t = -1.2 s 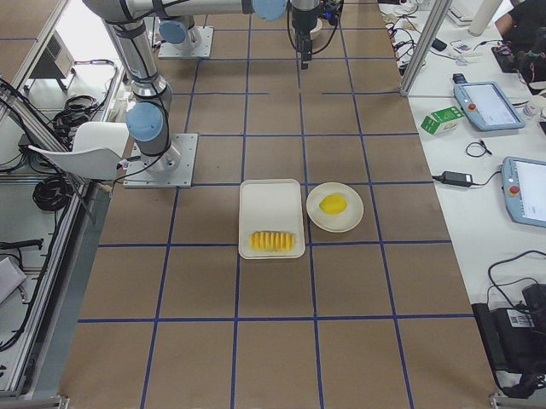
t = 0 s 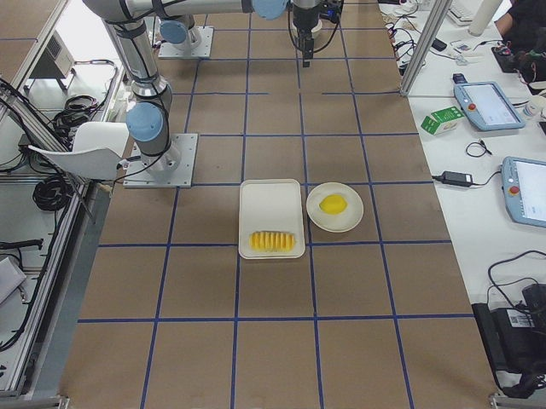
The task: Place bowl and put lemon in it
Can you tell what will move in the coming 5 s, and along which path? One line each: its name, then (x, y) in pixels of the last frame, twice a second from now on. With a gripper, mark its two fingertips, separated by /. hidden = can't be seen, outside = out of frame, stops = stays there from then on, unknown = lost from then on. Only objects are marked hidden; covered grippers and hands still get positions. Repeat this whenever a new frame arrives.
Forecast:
yellow lemon: (333, 204) (333, 204) (333, 204) (333, 204) (333, 204) (333, 204) (333, 204) (330, 181) (328, 157) (326, 133) (318, 102)
right gripper: (306, 67)/(306, 60) (310, 76)/(310, 68) (317, 100)/(319, 92) (331, 151)/(337, 144) (344, 193)/(342, 183) (346, 210)/(340, 197) (342, 214)/(336, 199) (339, 189)/(334, 176) (336, 165)/(333, 152) (334, 141)/(331, 129) (325, 109)/(322, 98)
left gripper: outside outside outside outside (306, 25)/(306, 18) (307, 24)/(307, 19) (307, 24)/(307, 20) (308, 32)/(308, 29) (308, 41)/(308, 37) (309, 49)/(309, 46) outside

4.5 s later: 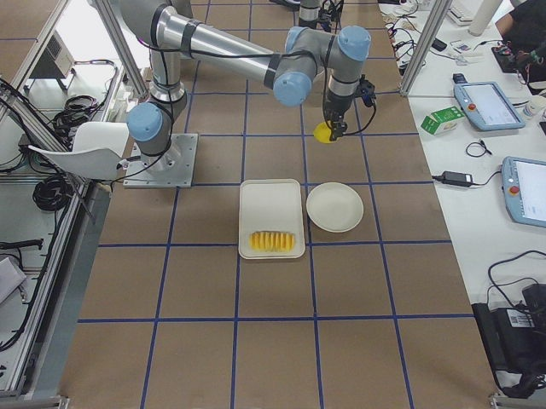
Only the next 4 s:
yellow lemon: (326, 133) (318, 102) (310, 74) (309, 75) (308, 76) (306, 77) (307, 81) stops
right gripper: (334, 141)/(331, 129) (325, 109)/(322, 98) (316, 80)/(314, 70) (314, 81)/(312, 71) (311, 81)/(310, 72) (309, 82)/(308, 72) (310, 79)/(309, 69) (311, 75)/(310, 64) (306, 66)/(306, 57)

